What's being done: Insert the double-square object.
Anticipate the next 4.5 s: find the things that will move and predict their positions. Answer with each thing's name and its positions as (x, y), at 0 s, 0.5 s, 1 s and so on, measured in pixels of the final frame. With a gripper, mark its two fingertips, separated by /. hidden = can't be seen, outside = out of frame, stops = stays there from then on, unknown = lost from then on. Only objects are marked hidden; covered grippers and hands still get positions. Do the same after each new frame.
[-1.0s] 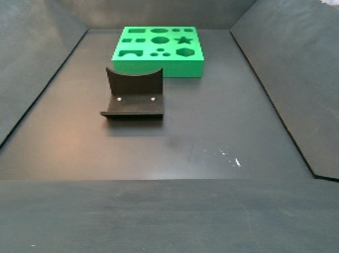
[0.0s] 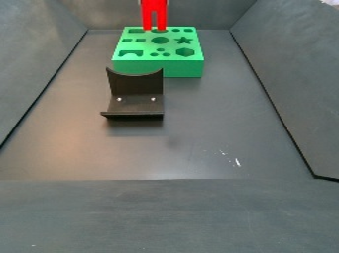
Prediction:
red double-square peg: (154, 6) (148, 11) (141, 18) (140, 18) (139, 17) (136, 13) (134, 16) (132, 20) (129, 20) (129, 21)
robot gripper: (139, 5)/(168, 5) (133, 10)/(161, 9) (127, 16)/(155, 15) (126, 16)/(153, 16) (124, 15)/(152, 15) (121, 11)/(149, 11) (119, 14)/(147, 13) (117, 17)/(145, 16) (114, 17)/(142, 17) (114, 20)/(142, 19)

